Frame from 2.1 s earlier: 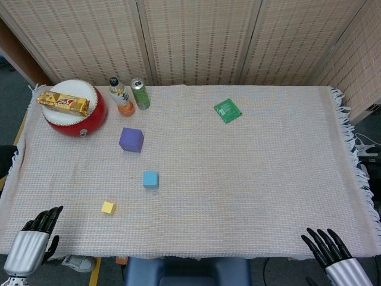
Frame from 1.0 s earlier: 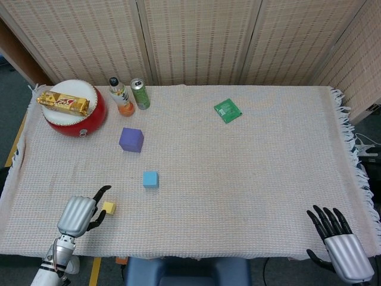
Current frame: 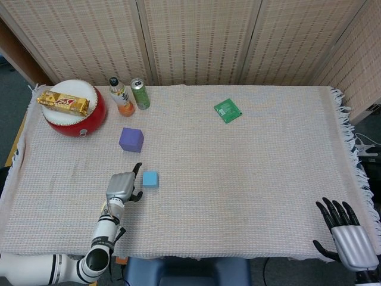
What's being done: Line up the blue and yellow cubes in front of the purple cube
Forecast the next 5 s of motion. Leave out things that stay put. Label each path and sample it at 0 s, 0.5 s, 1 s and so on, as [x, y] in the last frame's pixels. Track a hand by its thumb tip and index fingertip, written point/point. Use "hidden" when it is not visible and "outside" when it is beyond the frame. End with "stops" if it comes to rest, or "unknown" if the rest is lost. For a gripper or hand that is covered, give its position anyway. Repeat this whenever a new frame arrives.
blue cube: [151, 180] [151, 180] [151, 180] [143, 175] [130, 164] [129, 158] stops
left robot hand: [142, 192]/[142, 163] [147, 190]/[147, 166] [150, 188]/[151, 171] [142, 182]/[143, 167] [129, 171]/[130, 155] [128, 165]/[130, 149] [127, 164]/[130, 149] [128, 165]/[131, 150] [131, 167]/[134, 150] [131, 177]/[135, 160] [127, 190]/[131, 172]

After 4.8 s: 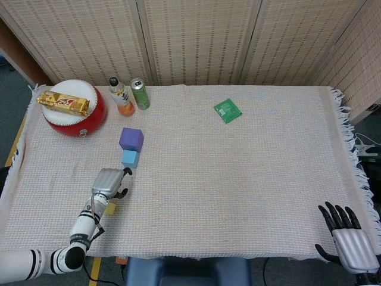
yellow cube: [108, 208] [108, 208] [108, 208] [108, 208] [108, 208] [108, 208] [108, 208] [108, 208] [108, 208] [113, 199] [119, 181]
left robot hand: [127, 189]/[131, 174] [127, 191]/[132, 169] [129, 190]/[135, 165] [127, 185]/[131, 161] [127, 186]/[131, 163] [129, 199]/[135, 176] [117, 218]/[124, 198] [111, 218]/[117, 199] [108, 215]/[113, 201] [112, 205]/[115, 193] [118, 186]/[121, 176]
right robot hand: [316, 244]/[318, 206] [317, 244]/[320, 205] [318, 242]/[321, 204] [318, 242]/[323, 203] [318, 242]/[323, 204] [315, 245]/[317, 206] [311, 249]/[312, 210] [311, 250]/[312, 210] [312, 250]/[313, 210] [312, 248]/[313, 209] [314, 244]/[317, 206]

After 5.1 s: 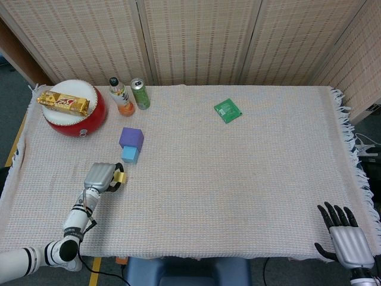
yellow cube: [120, 178] [127, 171] [128, 170] stops
left robot hand: [119, 182]/[122, 172] [126, 176]/[129, 166] [127, 176]/[131, 165] [128, 177]/[132, 166] [129, 180]/[134, 167] [130, 195]/[136, 182] [128, 195]/[134, 180] [128, 192]/[134, 177] [131, 193]/[136, 177] [130, 194]/[136, 177] [124, 197]/[130, 180]

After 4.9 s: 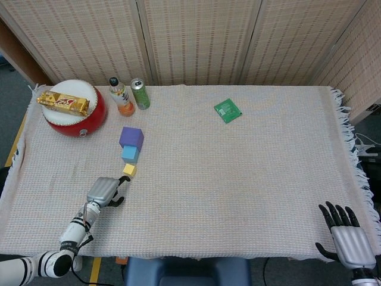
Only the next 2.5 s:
left robot hand: [123, 197]/[130, 181] [127, 196]/[133, 178] [128, 194]/[134, 177] stops

